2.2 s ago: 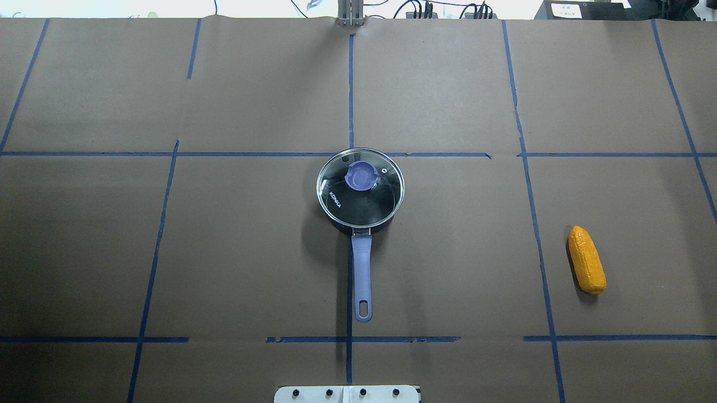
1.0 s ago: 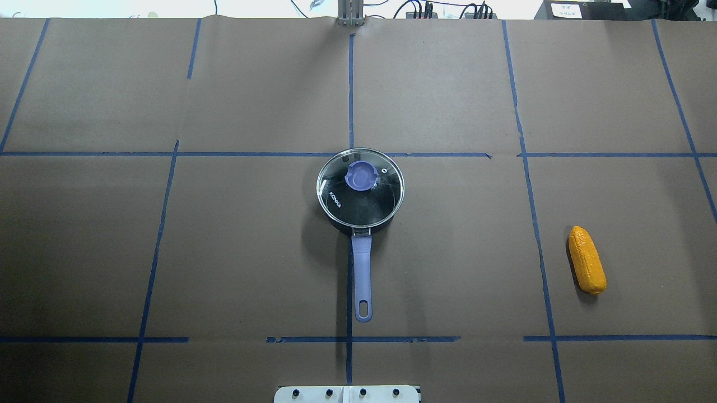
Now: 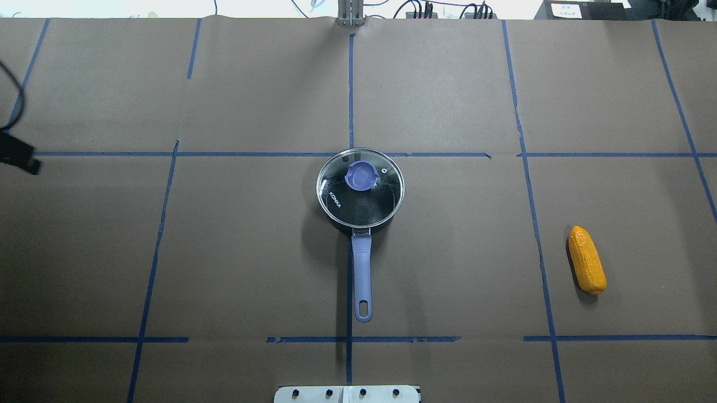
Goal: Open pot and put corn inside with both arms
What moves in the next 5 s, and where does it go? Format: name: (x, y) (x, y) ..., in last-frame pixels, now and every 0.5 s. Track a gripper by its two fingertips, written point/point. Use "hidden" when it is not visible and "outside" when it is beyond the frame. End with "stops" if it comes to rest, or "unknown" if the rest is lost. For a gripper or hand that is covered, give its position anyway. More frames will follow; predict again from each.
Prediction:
robot's left gripper: outside/(34, 170) (128, 181)/(185, 184) (249, 173)/(304, 172) (312, 178)/(363, 177) (333, 174)/(381, 172) (334, 174)/(381, 173) (337, 178)/(382, 177) (339, 181)/(383, 180) (341, 182)/(383, 182) (334, 185)/(376, 184) (337, 186)/(376, 186)

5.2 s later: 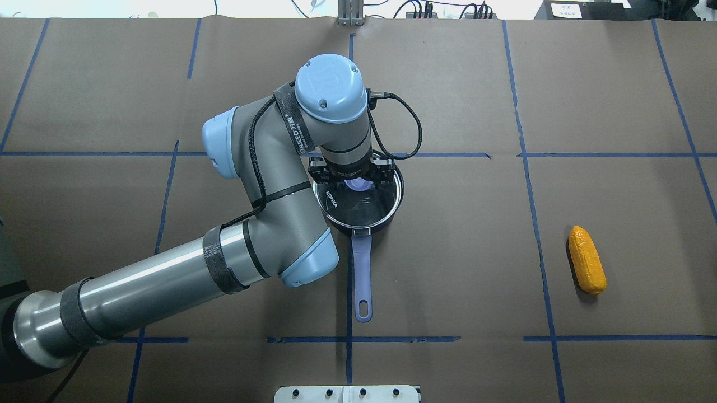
glass lid with blue knob: (356, 189) (355, 188) (345, 185) (328, 181) (259, 179) (240, 189) (241, 191) (237, 195) (236, 203) (232, 209) (235, 212)
robot's left gripper: (338, 187)/(375, 186) (346, 186)/(373, 186) (342, 186)/(371, 186) (304, 176)/(333, 175) (246, 176)/(276, 174) (223, 190)/(251, 187) (231, 192)/(257, 189) (227, 197)/(251, 194) (225, 205)/(249, 201) (222, 213)/(245, 209) (217, 215)/(242, 212)
robot's right gripper: outside outside outside outside outside (710, 137)/outside (638, 140)/(679, 147) (593, 156)/(633, 164) (579, 170)/(619, 177) (579, 184)/(619, 190) (575, 194)/(615, 199)

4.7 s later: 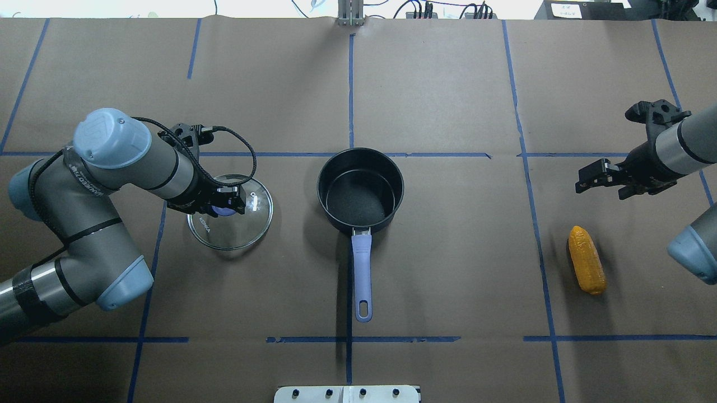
yellow corn cob: (587, 260) (587, 260) (587, 260) (587, 260) (587, 260) (583, 260) (573, 252) (544, 224) (484, 188) (422, 181) (387, 184)
robot's left gripper: (219, 214)/(243, 211) (208, 215)/(246, 210) (208, 215)/(248, 210) (209, 213)/(249, 207) (203, 210)/(245, 203) (181, 195)/(227, 185) (123, 168)/(172, 159) (32, 154)/(81, 160) outside/(3, 152) outside outside
robot's right gripper: (578, 189)/(618, 195) (573, 197)/(613, 202) (562, 216)/(602, 220) (561, 251)/(603, 254) (564, 258)/(605, 261) (577, 262)/(595, 263) (568, 257)/(586, 258) (536, 227)/(553, 228) (472, 185)/(492, 186) (398, 179)/(417, 182) (369, 183)/(388, 185)

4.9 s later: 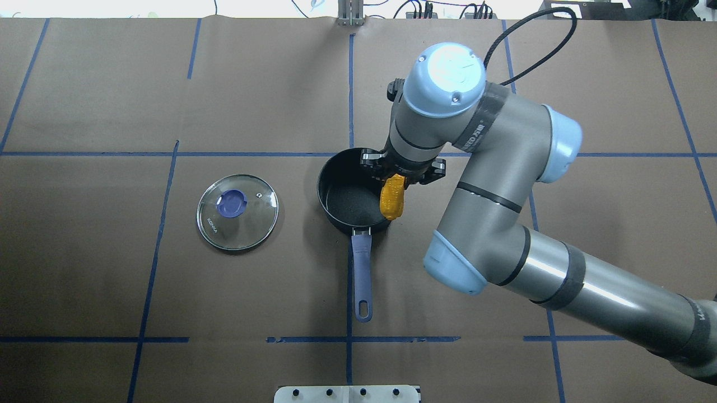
yellow corn cob: (394, 185) (371, 184) (373, 184) (372, 191) (371, 198) stops
robot's right gripper: (375, 183)/(394, 186) (361, 179)/(381, 182) (345, 172)/(390, 178) (364, 153)/(410, 161) (451, 133)/(498, 136) (554, 119)/(600, 116) (648, 118)/(692, 114) outside outside outside outside

